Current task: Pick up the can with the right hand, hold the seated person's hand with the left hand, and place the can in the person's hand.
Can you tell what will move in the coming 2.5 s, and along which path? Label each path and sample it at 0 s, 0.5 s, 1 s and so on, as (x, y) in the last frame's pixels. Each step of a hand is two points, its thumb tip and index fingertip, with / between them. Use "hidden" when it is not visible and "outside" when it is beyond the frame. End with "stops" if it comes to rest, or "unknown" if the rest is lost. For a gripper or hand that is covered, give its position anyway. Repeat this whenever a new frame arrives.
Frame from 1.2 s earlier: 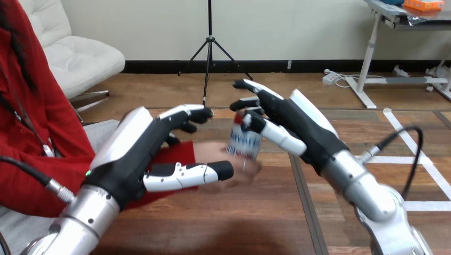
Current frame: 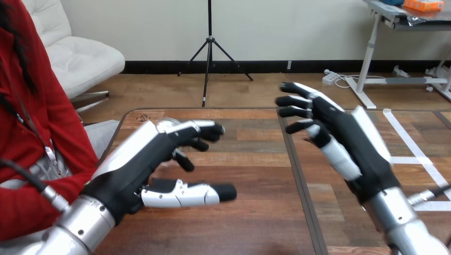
red and white Bavaria can: (169, 142) (138, 142) (130, 142) stops
left robot hand: (235, 192)/(223, 130) (209, 140)/(209, 110) (176, 123)/(205, 130) (182, 144)/(221, 158) (188, 155)/(232, 172) (191, 158)/(237, 175)
right robot hand: (309, 128)/(281, 87) (335, 145)/(298, 106) (351, 171)/(305, 141) (364, 196)/(304, 167) (374, 202)/(308, 173) (379, 204)/(311, 174)
person's hand: (154, 144)/(182, 152) (122, 147)/(154, 152) (117, 147)/(148, 153) stops

